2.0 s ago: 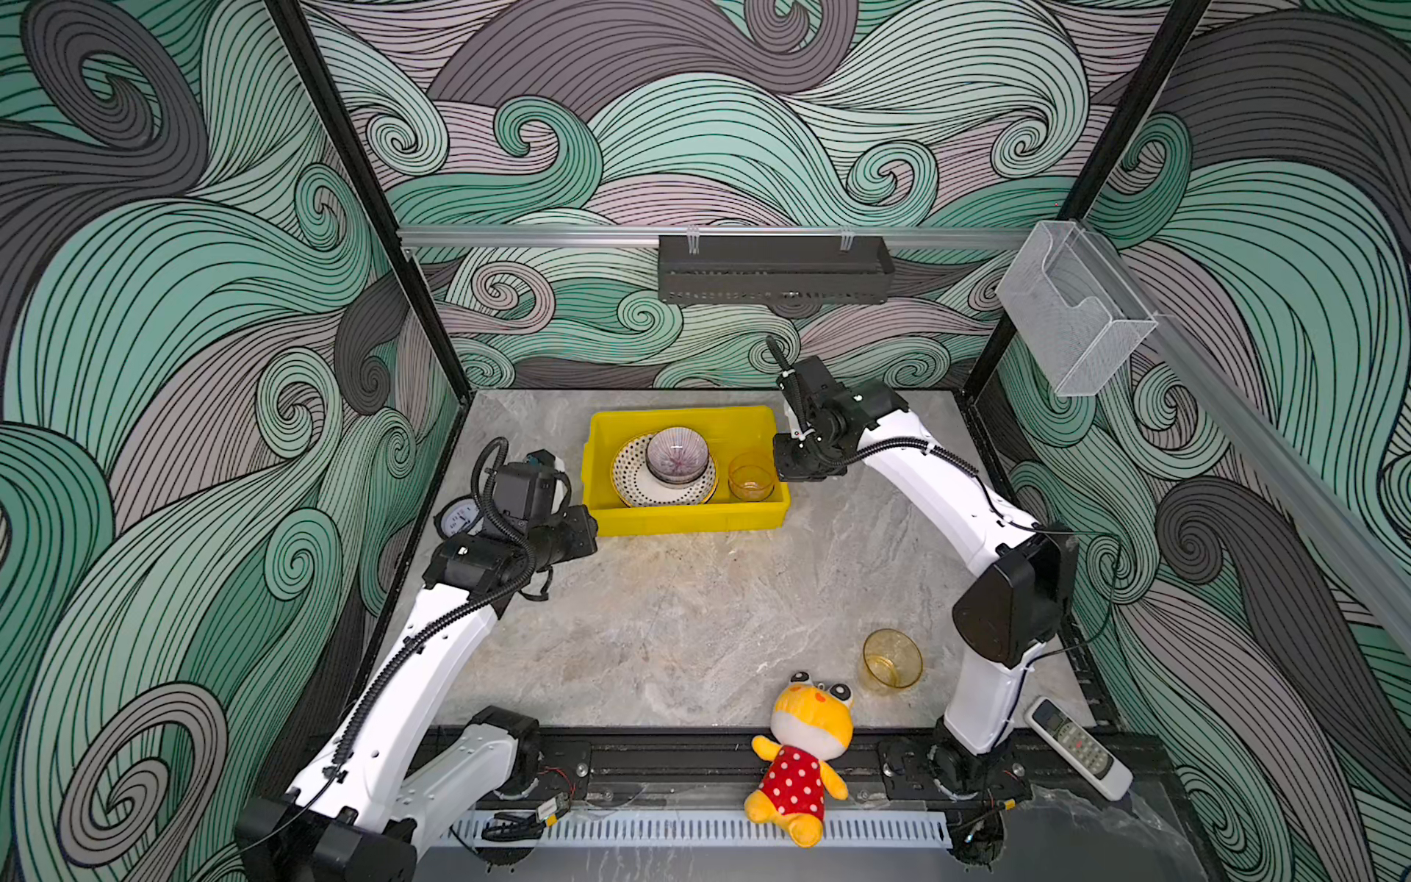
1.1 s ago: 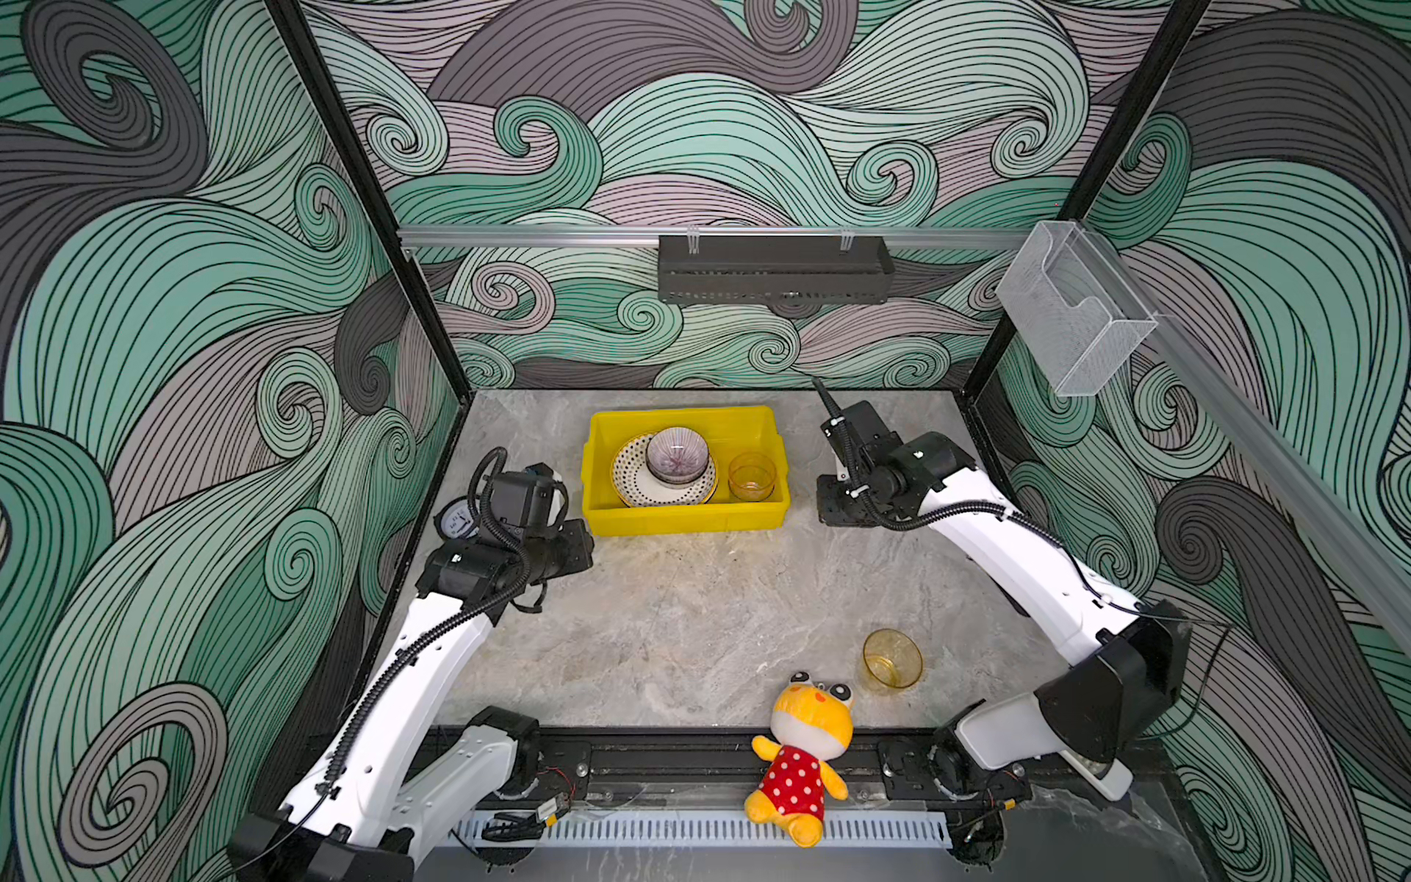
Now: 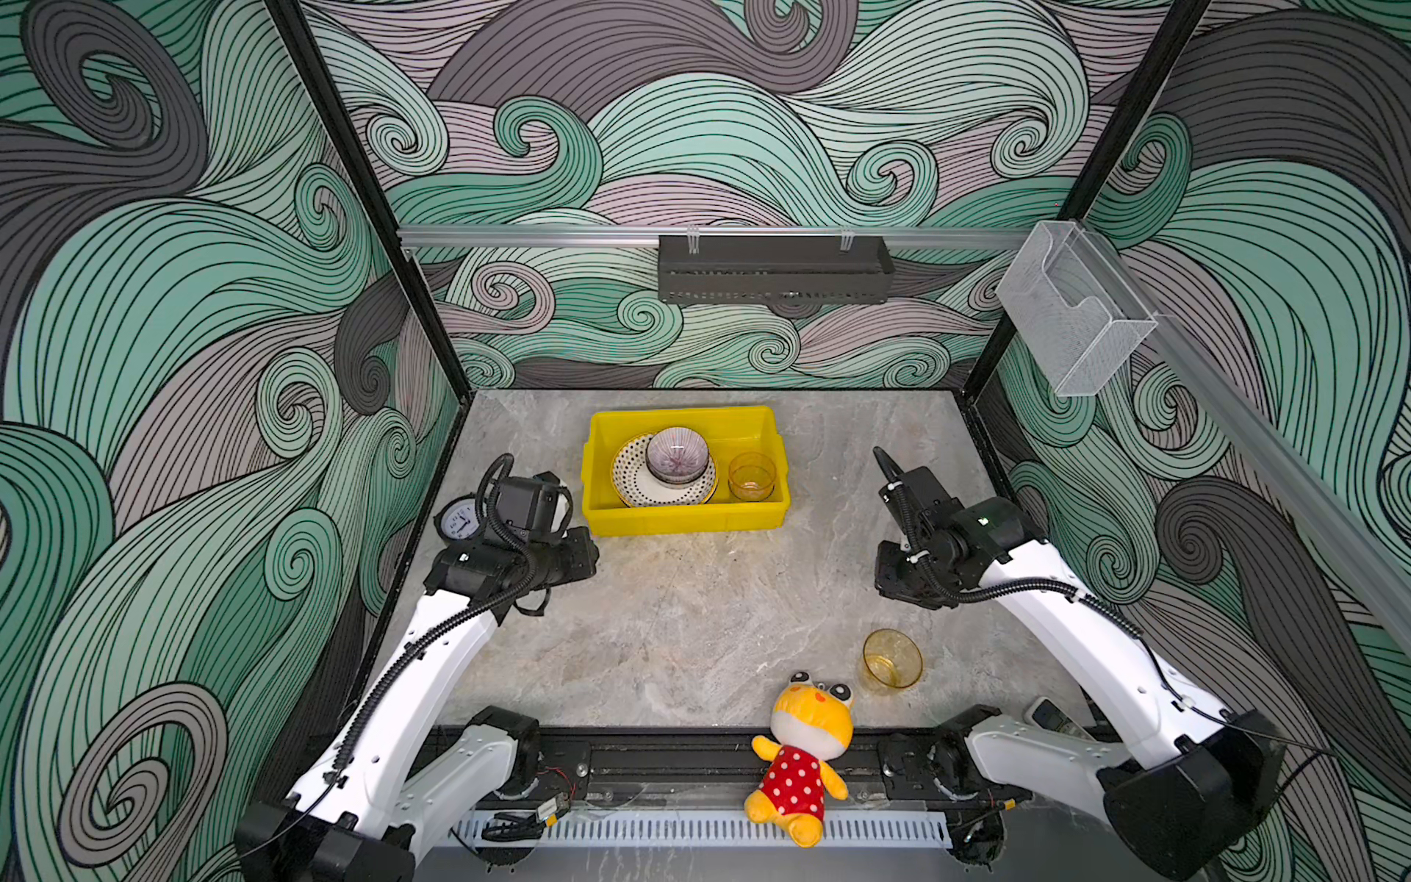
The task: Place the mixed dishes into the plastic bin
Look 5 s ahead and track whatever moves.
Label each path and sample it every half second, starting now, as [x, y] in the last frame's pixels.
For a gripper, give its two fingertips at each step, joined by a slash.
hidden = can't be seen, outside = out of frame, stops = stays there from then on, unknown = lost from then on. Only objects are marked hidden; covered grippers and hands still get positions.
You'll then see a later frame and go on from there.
amber glass cup: [891, 659] [891, 659] [891, 659] [891, 659] [891, 659] [886, 637] [881, 615] [871, 590] [854, 561] [838, 531] [811, 498]
robot's left gripper: [582, 556]/[597, 552] [583, 562]/[598, 558] [587, 562]/[602, 558] [591, 561]/[607, 557] [594, 562]/[609, 558] [595, 562]/[610, 558] [595, 562]/[610, 557] [595, 559]/[610, 555] [595, 546]/[610, 541] [594, 537]/[609, 533] [593, 529]/[609, 525]
robot's right gripper: [882, 588]/[903, 594] [898, 622]/[922, 630] [911, 649]/[935, 658] [916, 666]/[934, 673] [906, 671]/[917, 676] [908, 671]/[910, 671] [904, 634]/[906, 635] [895, 605]/[897, 605] [878, 575]/[880, 575] [858, 544]/[860, 545] [835, 508]/[836, 509]

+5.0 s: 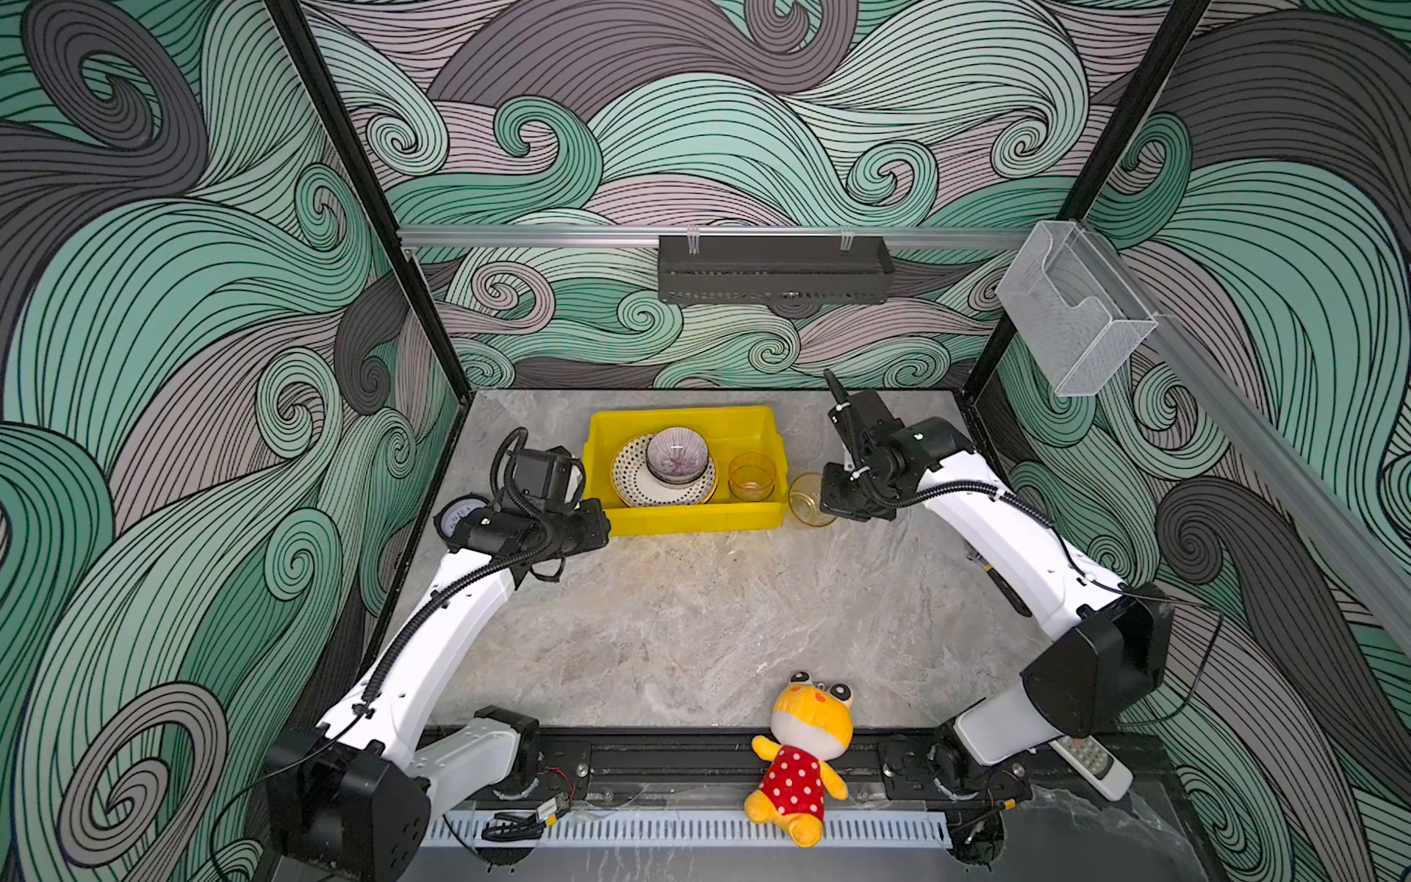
amber glass cup: [811, 498] [793, 474] [777, 453] [762, 451] [758, 456] [754, 461] stops
robot's right gripper: [835, 508]/[836, 509] [815, 482]/[816, 482] [799, 458]/[801, 458] [786, 453]/[787, 454] [781, 462]/[782, 462] [779, 465]/[781, 465] [778, 466]/[780, 466] [776, 469]/[779, 469] [772, 466]/[781, 466] [768, 465]/[781, 465] [784, 464]/[802, 463]

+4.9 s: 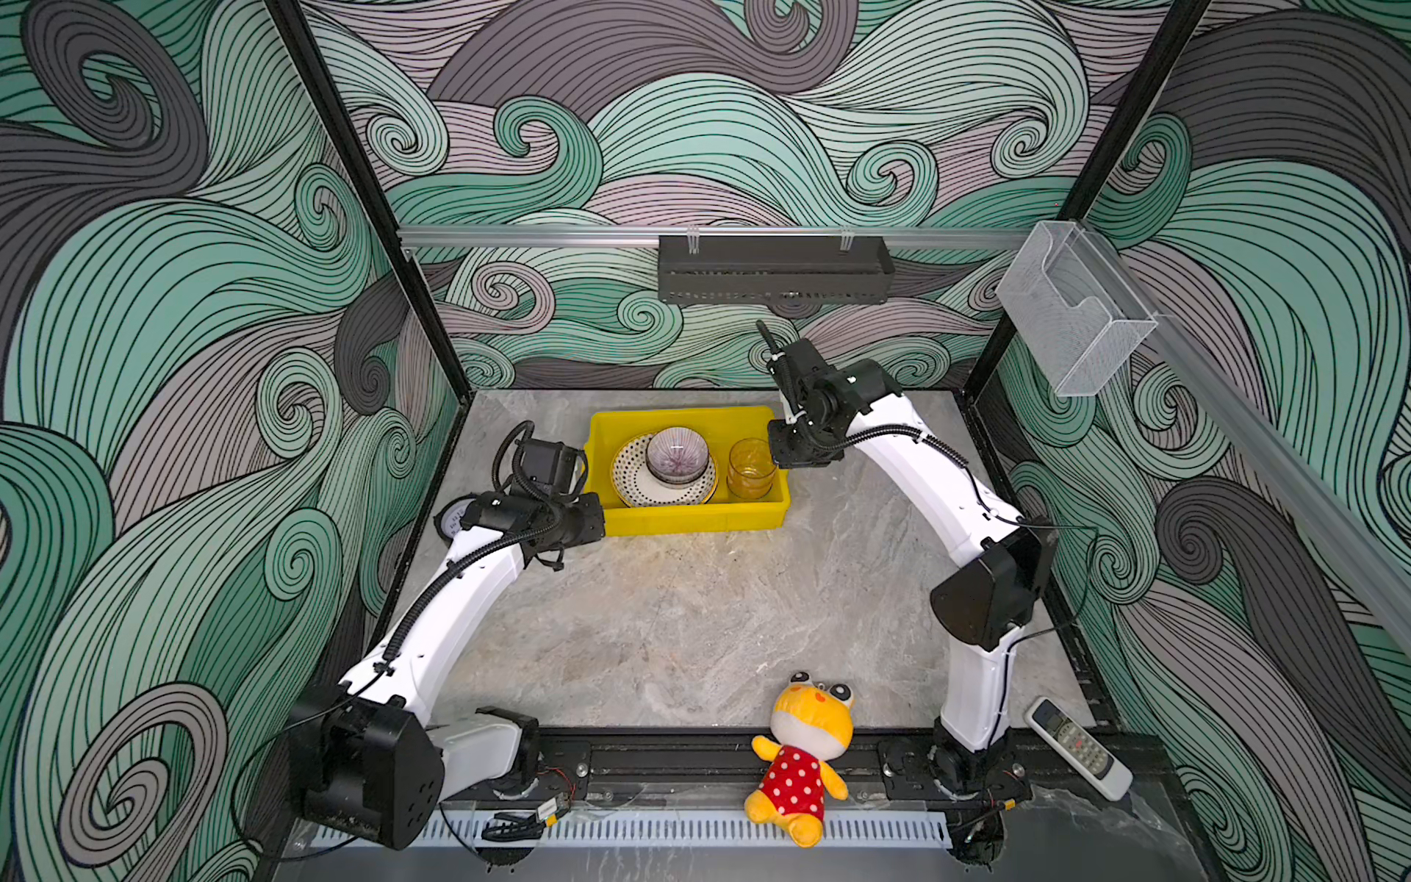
robot's left gripper: [583, 526]/[598, 521] [580, 517]/[595, 513] [572, 522]/[587, 519] [572, 515]/[587, 511] [554, 507]/[574, 503] [534, 508]/[554, 506] [516, 518]/[536, 514] [514, 509]/[533, 505] [526, 515]/[545, 512] stops
robot's right gripper: [781, 461]/[798, 460] [795, 478]/[819, 476] [815, 481]/[847, 482] [838, 484]/[885, 489] [862, 491]/[914, 495] [892, 503]/[945, 510] [912, 510]/[965, 522] [900, 505]/[951, 514] [889, 502]/[940, 507] [874, 506]/[925, 508] [874, 506]/[925, 507]

